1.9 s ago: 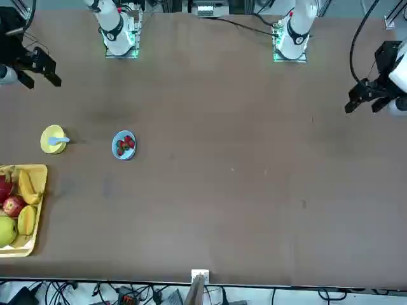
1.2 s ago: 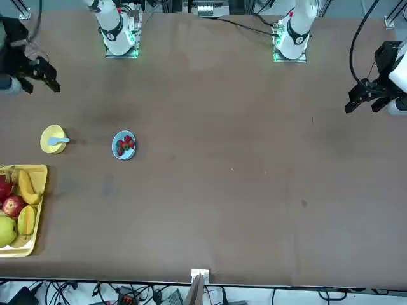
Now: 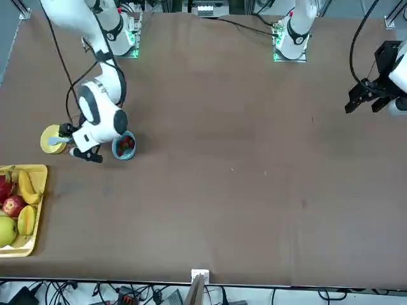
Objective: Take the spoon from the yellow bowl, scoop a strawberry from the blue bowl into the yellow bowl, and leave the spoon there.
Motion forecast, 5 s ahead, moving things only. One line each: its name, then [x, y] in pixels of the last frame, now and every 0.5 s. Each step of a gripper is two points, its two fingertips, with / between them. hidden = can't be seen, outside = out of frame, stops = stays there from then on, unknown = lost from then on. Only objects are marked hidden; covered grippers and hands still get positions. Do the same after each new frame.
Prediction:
left gripper: [61, 136]/[62, 130] [62, 140]/[63, 135] [60, 140]/[61, 136] [55, 139]/[57, 134] [55, 138]/[56, 133] [54, 138]/[55, 133] [54, 139]/[55, 135] [53, 139]/[54, 135] [52, 139]/[53, 136] [53, 140]/[53, 137] [50, 141]/[50, 139]

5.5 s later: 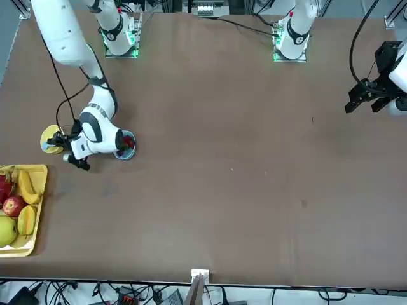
light blue spoon: [49, 144] [53, 150] [78, 146] [115, 134] [129, 132] [133, 136] [132, 139] [132, 141] stops
left gripper: [47, 142]/[48, 140] [52, 147]/[52, 145] [77, 141]/[79, 141] [113, 129]/[115, 129] [126, 126]/[128, 126] [130, 130]/[132, 130] [130, 133]/[132, 133] stops

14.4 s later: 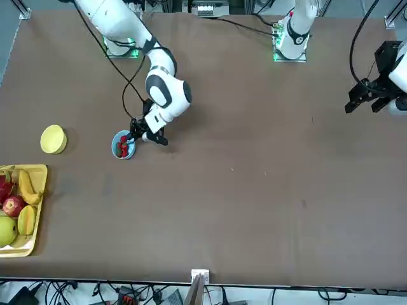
left gripper: [127, 138]/[129, 139] [130, 135]/[132, 137] [131, 134]/[133, 136] [132, 133]/[133, 135] [133, 132]/[134, 134] [133, 131]/[134, 133] [134, 130]/[135, 133] [134, 130]/[136, 133] [134, 130]/[136, 133] [133, 129]/[134, 132] [131, 130]/[132, 132]

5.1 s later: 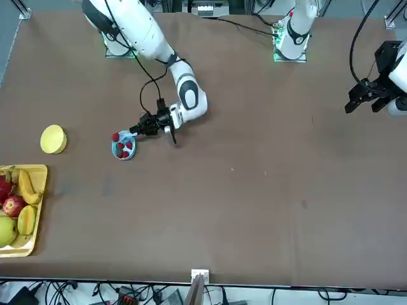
light blue spoon: [125, 135] [115, 141] [98, 147] [75, 148] [58, 144] [56, 137] [54, 132] [55, 132] [53, 135] stops
red strawberry: [115, 137] [105, 141] [90, 147] [67, 148] [50, 143] [48, 136] [48, 130] [50, 133] [51, 142] [50, 143] [49, 140]
left gripper: [130, 130]/[131, 133] [118, 135]/[120, 138] [100, 141]/[101, 144] [73, 143]/[75, 146] [56, 140]/[57, 143] [54, 136]/[55, 138] [53, 133]/[54, 136] [57, 137]/[57, 139] [58, 142]/[59, 144] [56, 144]/[57, 146] [52, 143]/[53, 145]

